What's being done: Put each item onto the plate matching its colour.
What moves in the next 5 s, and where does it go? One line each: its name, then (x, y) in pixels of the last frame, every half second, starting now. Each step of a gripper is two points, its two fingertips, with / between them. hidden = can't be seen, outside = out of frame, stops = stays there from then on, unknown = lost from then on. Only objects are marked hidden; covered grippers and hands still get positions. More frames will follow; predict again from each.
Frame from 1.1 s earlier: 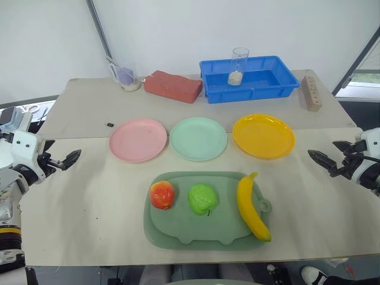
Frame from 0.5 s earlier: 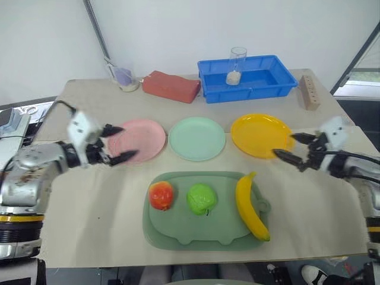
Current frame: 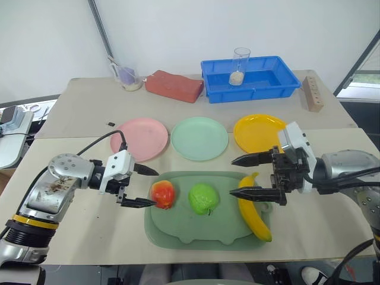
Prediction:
red-yellow apple: (162, 195) (161, 190) (159, 185) (141, 142) (138, 134) (146, 134) (154, 131) (155, 129) (155, 129) (155, 129) hidden
green apple: (203, 199) (203, 199) (203, 199) (203, 199) (203, 199) (203, 199) (203, 199) (206, 198) (207, 193) (200, 164) (195, 131)
left gripper: (157, 203)/(159, 175) (164, 202)/(163, 175) (170, 198)/(165, 173) (156, 149)/(143, 134) (151, 130)/(135, 120) (166, 156)/(158, 137) (187, 196)/(193, 167) (202, 213)/(212, 184) (205, 206)/(214, 181) (202, 173)/(204, 154) (201, 144)/(198, 125)
right gripper: (229, 192)/(231, 163) (225, 193)/(225, 162) (223, 193)/(225, 162) (198, 161)/(207, 133) (186, 147)/(199, 121) (206, 163)/(216, 137) (228, 190)/(235, 161) (233, 207)/(239, 176) (233, 207)/(239, 175) (229, 183)/(238, 155) (225, 161)/(240, 138)

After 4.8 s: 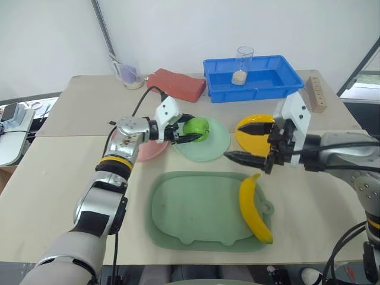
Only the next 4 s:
green apple: (196, 129) (195, 133) (193, 137) (192, 141) (192, 141) (190, 142) (189, 142) (190, 142) (193, 141)
yellow banana: (249, 209) (249, 209) (249, 209) (249, 209) (246, 192) (261, 151) (265, 134) (266, 134) (269, 134)
left gripper: (202, 135)/(197, 118) (198, 159)/(199, 136) (193, 182)/(202, 153) (190, 201)/(204, 166) (193, 197)/(206, 162) (219, 164)/(218, 134) (214, 147)/(205, 121) (149, 137)/(134, 117) (77, 148)/(54, 133)
right gripper: (223, 154)/(237, 128) (228, 173)/(243, 152) (232, 192)/(250, 177) (236, 207)/(255, 196) (239, 196)/(254, 187) (253, 155)/(265, 140) (259, 134)/(276, 117) (276, 137)/(295, 126) (299, 145)/(316, 130)

